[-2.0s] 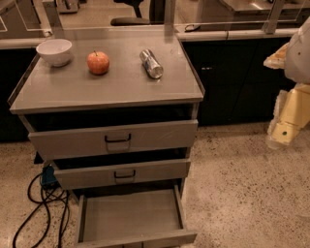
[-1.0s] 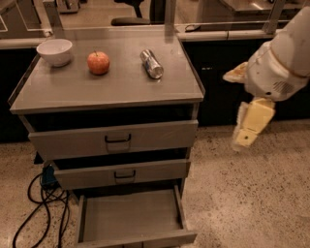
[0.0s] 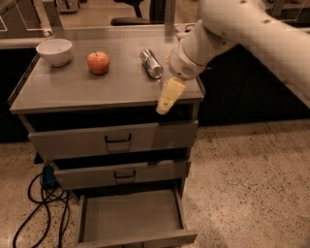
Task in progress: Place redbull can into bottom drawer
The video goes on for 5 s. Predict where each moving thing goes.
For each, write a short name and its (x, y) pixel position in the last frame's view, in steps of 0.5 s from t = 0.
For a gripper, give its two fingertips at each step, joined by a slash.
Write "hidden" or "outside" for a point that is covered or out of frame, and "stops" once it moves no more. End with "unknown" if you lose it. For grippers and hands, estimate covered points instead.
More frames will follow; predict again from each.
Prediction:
yellow two-finger gripper: (161, 112)/(166, 59) (150, 108)/(158, 55) (152, 98)/(161, 48) (160, 84)/(169, 39) (168, 71)/(177, 29) (168, 64)/(177, 28) (168, 57)/(177, 27) (163, 53)/(174, 25) (161, 53)/(171, 25) (150, 56)/(163, 27) (139, 58)/(155, 30)

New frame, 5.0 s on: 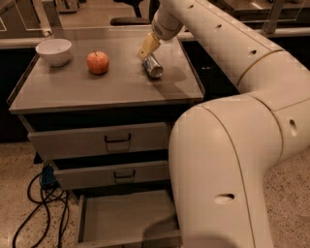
silver Red Bull can: (152, 64) (152, 64) (152, 64) (154, 63) (151, 64) (153, 64) (154, 63) (155, 63) (164, 60) (178, 56) (184, 57)
yellow two-finger gripper: (139, 58)/(155, 30) (138, 65)/(153, 36) (134, 75)/(154, 46) (135, 76)/(155, 47) (136, 74)/(156, 48) (142, 69)/(154, 55) (145, 68)/(153, 58) (146, 68)/(153, 58) (155, 65)/(163, 54) (168, 61)/(176, 51) (173, 62)/(181, 51)

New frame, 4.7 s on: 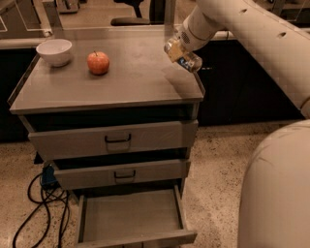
silver Red Bull can: (183, 55) (184, 57) (193, 68) (206, 82) (204, 93) (194, 102) (187, 111) (183, 117) (188, 139) (193, 164) (192, 173)
yellow two-finger gripper: (172, 61)/(181, 50) (173, 63)/(181, 51) (181, 75)/(189, 61) (194, 91)/(200, 76) (192, 104)/(197, 87) (182, 114)/(188, 96) (175, 125)/(180, 103) (171, 133)/(176, 107) (175, 152)/(180, 127) (179, 173)/(184, 151) (178, 180)/(184, 159)

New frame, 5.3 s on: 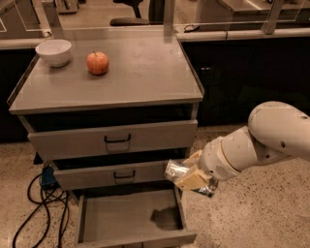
silver Red Bull can: (191, 179) (184, 185) (180, 190) (183, 197) (186, 210) (186, 212) (187, 214) (186, 207) (181, 202) (174, 199) (168, 195)
yellow two-finger gripper: (177, 185)/(184, 165) (172, 191)/(178, 172) (169, 195)/(176, 177) (172, 201)/(179, 184) (175, 213)/(183, 197) (176, 215)/(184, 199) (178, 217)/(185, 202) (177, 211)/(184, 196) (173, 206)/(180, 192) (167, 203)/(174, 189) (161, 200)/(168, 186)

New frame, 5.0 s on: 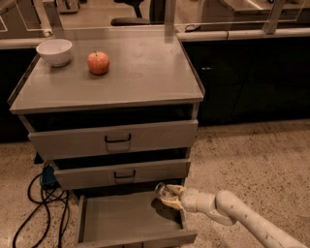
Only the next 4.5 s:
silver Red Bull can: (168, 195) (155, 196) (149, 196) (149, 195) (147, 197) (144, 205) (143, 212) stops
yellow two-finger gripper: (161, 200)/(168, 186) (148, 200)/(155, 188) (143, 200)/(149, 187) (142, 199)/(148, 186) (141, 200)/(147, 188) (138, 208)/(144, 196) (136, 213)/(143, 202) stops

